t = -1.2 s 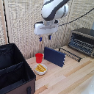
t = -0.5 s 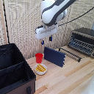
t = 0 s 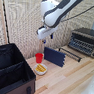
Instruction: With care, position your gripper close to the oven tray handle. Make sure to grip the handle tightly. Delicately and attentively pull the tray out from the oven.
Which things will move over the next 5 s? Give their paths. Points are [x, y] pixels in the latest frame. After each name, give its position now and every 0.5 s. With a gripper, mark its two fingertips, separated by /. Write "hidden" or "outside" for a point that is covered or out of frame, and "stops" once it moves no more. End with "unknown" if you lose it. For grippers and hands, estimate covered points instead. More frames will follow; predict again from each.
gripper: [51, 39]/[45, 42] [54, 35]/[48, 40] [56, 32]/[51, 37] [60, 30]/[55, 36] [66, 29]/[61, 36] [71, 32]/[66, 38] [76, 34]/[71, 40] [79, 37]/[73, 43] [80, 38]/[75, 44] [79, 39]/[75, 45] [80, 40]/[76, 46]

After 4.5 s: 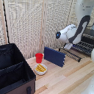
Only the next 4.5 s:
dark metal oven tray: [86, 44] [86, 44] [86, 44] [86, 44] [86, 44] [86, 44] [85, 45] [83, 46] [82, 46] [82, 46]
gripper: [79, 39]/[75, 45] [80, 40]/[76, 46] [82, 39]/[78, 45] [82, 41]/[80, 45] [83, 43]/[82, 44] [81, 44]/[81, 44] [78, 45]/[78, 45] [75, 46]/[75, 47] [74, 46]/[73, 47] unknown

